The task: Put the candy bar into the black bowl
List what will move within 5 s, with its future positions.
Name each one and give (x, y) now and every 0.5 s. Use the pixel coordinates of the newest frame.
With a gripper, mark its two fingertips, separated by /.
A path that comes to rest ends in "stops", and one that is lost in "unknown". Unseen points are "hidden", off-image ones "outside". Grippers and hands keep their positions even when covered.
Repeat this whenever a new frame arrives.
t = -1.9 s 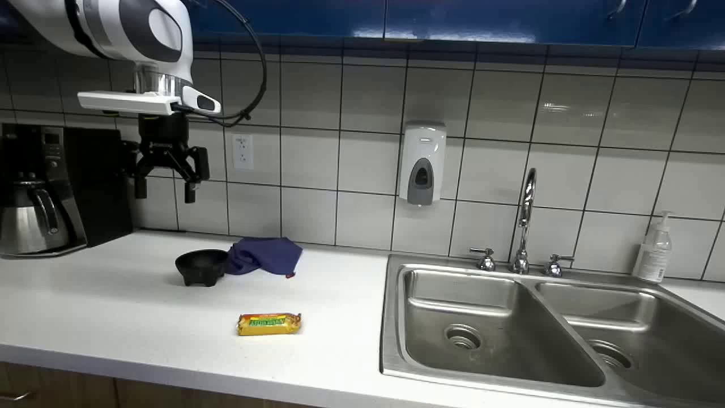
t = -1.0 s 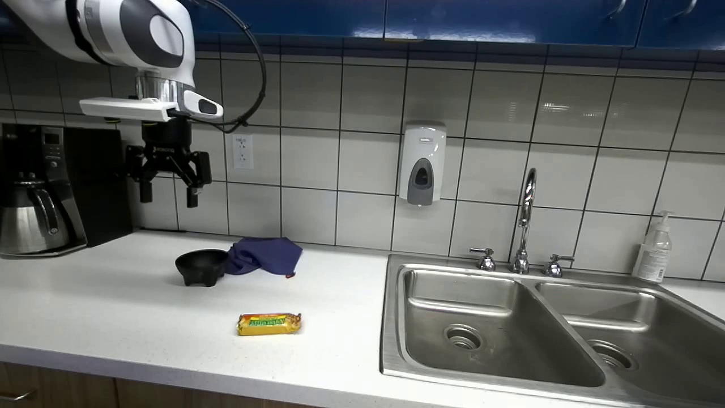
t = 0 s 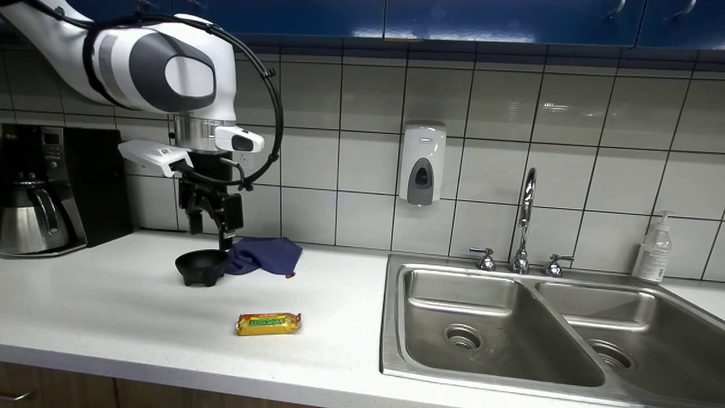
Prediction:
yellow candy bar: (268, 324) (268, 324) (268, 324) (268, 324) (268, 324) (268, 324) (268, 324) (268, 323) (268, 321) (255, 303) (230, 284)
gripper: (226, 248)/(196, 234) (237, 266)/(214, 248) (247, 288)/(229, 267) (254, 312)/(239, 288) (258, 327)/(244, 303) (265, 327)/(252, 304) (269, 328)/(256, 306) (270, 334)/(260, 317) (270, 333)/(264, 322) (260, 314)/(253, 305) (233, 290)/(223, 283)

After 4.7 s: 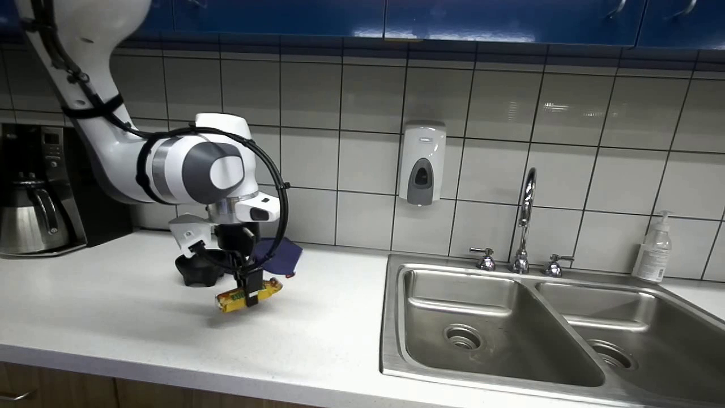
yellow candy bar: (249, 295) (221, 278) (193, 262) (186, 254) (186, 253) (188, 255) (191, 256) (194, 258) (197, 260) stops
gripper: (253, 305)/(244, 297) (221, 285)/(211, 277) (195, 270)/(185, 263) (191, 256)/(180, 251) (194, 260)/(182, 256) (196, 262)/(183, 258) (197, 262)/(184, 259) (200, 263)/(188, 260) (204, 263)/(184, 259) (207, 261)/(179, 255) (195, 265)/(165, 259)

